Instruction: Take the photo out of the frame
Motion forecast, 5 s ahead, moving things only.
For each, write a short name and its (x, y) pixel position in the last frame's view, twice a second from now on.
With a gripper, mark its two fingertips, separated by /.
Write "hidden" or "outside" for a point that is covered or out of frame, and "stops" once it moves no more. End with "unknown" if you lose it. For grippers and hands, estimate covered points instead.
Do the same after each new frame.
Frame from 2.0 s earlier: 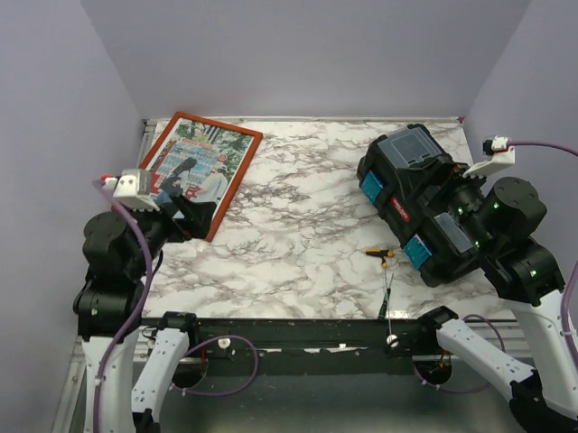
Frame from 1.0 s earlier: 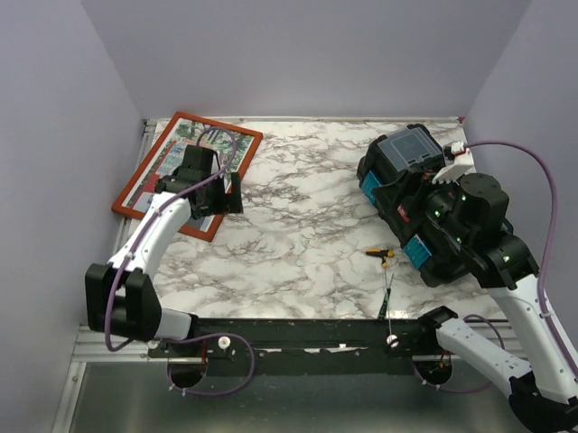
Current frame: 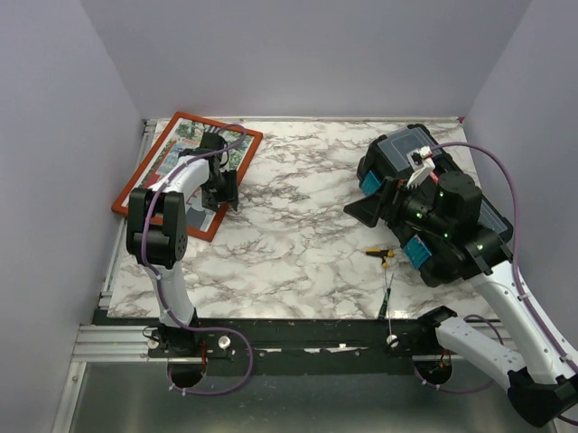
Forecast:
wooden picture frame with photo: (190, 172) (190, 172) (190, 172) (190, 172) (190, 172) (190, 172) (190, 172) (199, 178) (222, 198) (240, 216) (243, 218)
robot's left gripper: (219, 211)/(235, 209) (210, 209)/(233, 204) (216, 213)/(235, 208) (234, 213)/(249, 209) (198, 180)/(225, 172) (163, 175)/(194, 164) (159, 176)/(189, 164) (161, 176)/(191, 164) (181, 178)/(209, 169) (235, 197)/(263, 198) (259, 249)/(281, 247)
robot's right gripper: (346, 207)/(366, 204) (311, 224)/(332, 222) (296, 223)/(320, 220) (296, 219)/(322, 218) (268, 226)/(293, 230) (221, 213)/(247, 220) (218, 210)/(242, 213) (224, 212)/(235, 213) (274, 231)/(285, 232) (290, 252)/(307, 251) (316, 251)/(337, 250)

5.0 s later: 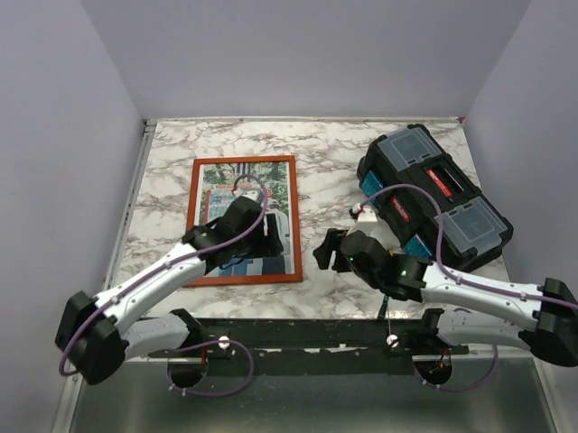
wooden picture frame with photo: (243, 218) (243, 218) (243, 218) (243, 218) (241, 216) (238, 216) (233, 216) (225, 214) (239, 170) (303, 125) (263, 195)
robot's left gripper: (258, 249)/(281, 247) (291, 253)/(308, 254) (289, 258)/(304, 259) (296, 260)/(300, 260) (293, 254)/(299, 255) (279, 260)/(284, 260) (272, 263)/(278, 263) (257, 262)/(281, 261) (192, 244)/(219, 242) (164, 253)/(191, 249) (153, 252)/(178, 247)
robot's right gripper: (316, 251)/(337, 250) (341, 254)/(362, 255) (345, 258)/(366, 260) (343, 263)/(364, 264) (333, 261)/(359, 265) (306, 200)/(329, 213) (273, 208)/(289, 215) (267, 207)/(270, 209) (275, 166)/(281, 165) (291, 114)/(299, 109) (247, 216)/(249, 209)

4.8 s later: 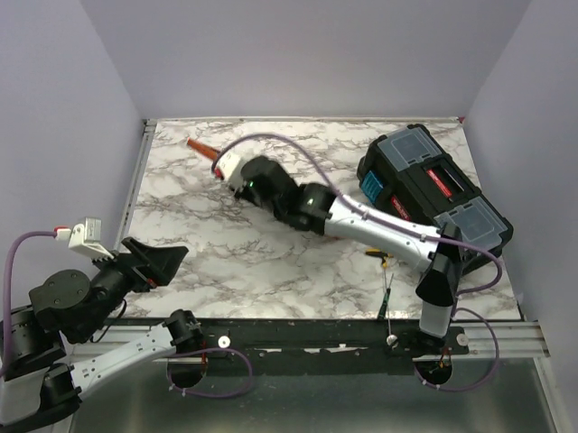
wooden picture frame with photo: (262, 182) (264, 214) (266, 235) (266, 244) (268, 249) stops
green and black screwdriver: (386, 299) (386, 299) hidden hidden (386, 299) (386, 299) (386, 299) (386, 299) (387, 299) (382, 297) (371, 287)
robot's left gripper: (158, 252)/(184, 247) (142, 253)/(165, 246) (151, 257)/(176, 249) (158, 254)/(182, 247) (166, 253)/(190, 247) (190, 248)/(218, 243) (213, 248)/(241, 246) (227, 253)/(255, 252) (231, 253)/(258, 253) (229, 253)/(256, 253) (241, 257)/(270, 258)
robot's right gripper: (254, 185)/(258, 178) (246, 248)/(247, 241) (244, 270)/(244, 264) (247, 292)/(246, 285) (258, 310)/(265, 276) (308, 276)/(339, 267) (355, 256)/(381, 265) (365, 284)/(381, 291) (371, 300)/(388, 307) (376, 301)/(386, 306) (371, 293)/(375, 295)

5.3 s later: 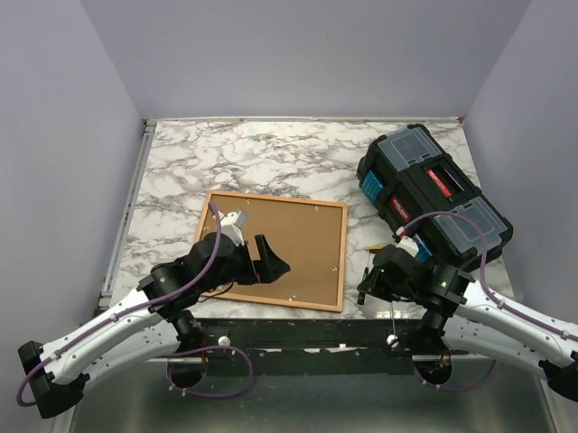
green and black screwdriver: (365, 280) (319, 271) (288, 275) (274, 275) (270, 271) (272, 267) (272, 266) (273, 265) (297, 265) (334, 269) (349, 272)
robot's left gripper: (263, 267)/(289, 266) (289, 262)/(305, 252) (289, 254)/(295, 248) (279, 254)/(279, 254) (274, 258)/(274, 257) (276, 254)/(276, 254) (277, 253)/(276, 253) (276, 252)/(275, 251) (263, 270)/(264, 246) (239, 267)/(259, 252) (260, 276)/(281, 266)
robot's right gripper: (361, 287)/(366, 289) (319, 282)/(322, 281) (289, 284)/(291, 282) (272, 293)/(290, 279) (269, 274)/(286, 265) (276, 271)/(291, 264) (271, 271)/(283, 265) (271, 264)/(274, 263) (295, 260)/(298, 259) (334, 271)/(338, 270) (345, 275)/(351, 275)

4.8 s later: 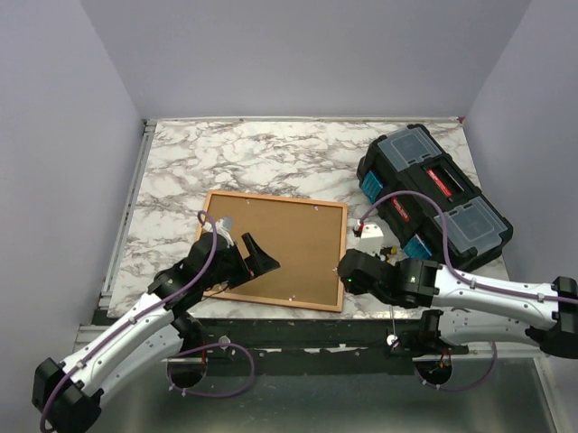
green and black screwdriver: (349, 272) hidden hidden hidden hidden hidden hidden hidden (321, 264) (317, 269) (312, 273)
robot's left gripper: (256, 274)/(278, 263) (263, 276)/(283, 267) (261, 281)/(282, 271) (263, 281)/(284, 272) (263, 282)/(284, 273) (261, 284)/(282, 275) (259, 288)/(280, 279) (259, 289)/(279, 280) (278, 279)/(293, 277) (303, 280)/(314, 291) (312, 289)/(312, 290)
robot's right gripper: (344, 276)/(349, 276) (343, 271)/(349, 270) (340, 269)/(345, 268) (342, 271)/(347, 271) (340, 266)/(345, 266) (339, 260)/(344, 260) (337, 249)/(342, 249) (334, 243)/(339, 242) (318, 246)/(323, 245) (307, 263)/(310, 263) (302, 270)/(312, 269)

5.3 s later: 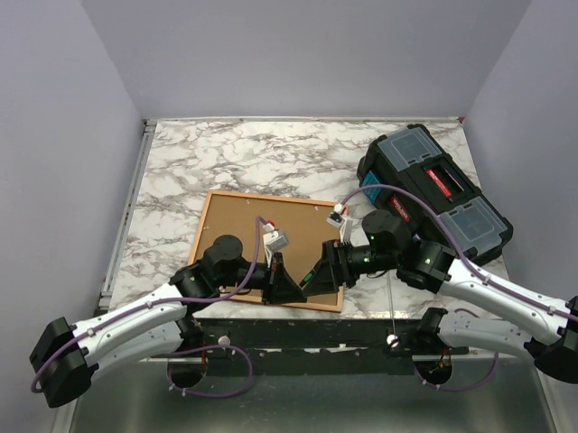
green and black screwdriver: (310, 275) (310, 277) (311, 278) (314, 278) (327, 274) (356, 260) (348, 268) hidden hidden hidden hidden
robot's left gripper: (307, 298)/(307, 298) (308, 308)/(308, 308) (308, 310)/(308, 310) (307, 312)/(308, 312) (297, 290)/(306, 301) (274, 295)/(282, 293) (276, 296)/(279, 295) (276, 298)/(277, 298) stops
robot's right gripper: (304, 291)/(315, 287) (304, 283)/(313, 281) (305, 292)/(307, 291) (302, 292)/(304, 292) (317, 275)/(320, 274) (350, 254)/(354, 254) (344, 265)/(349, 265) (343, 267)/(348, 266) (340, 264)/(345, 264) (339, 263)/(344, 262) (335, 257)/(340, 256)

